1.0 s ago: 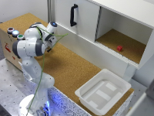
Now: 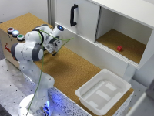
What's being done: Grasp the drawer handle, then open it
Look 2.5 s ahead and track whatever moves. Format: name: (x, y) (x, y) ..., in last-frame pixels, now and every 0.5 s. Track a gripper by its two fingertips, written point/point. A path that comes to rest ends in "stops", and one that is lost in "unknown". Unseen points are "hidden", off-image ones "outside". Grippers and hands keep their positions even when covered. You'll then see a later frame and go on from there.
wooden drawer with black handle: (40, 49) (41, 51) (43, 52) (44, 53) (45, 53) (45, 54)
gripper: (51, 48)/(49, 46) (53, 49)/(52, 48) (55, 51)/(54, 49) (57, 53)/(56, 51) (58, 54)/(57, 52) (60, 54)/(55, 50)

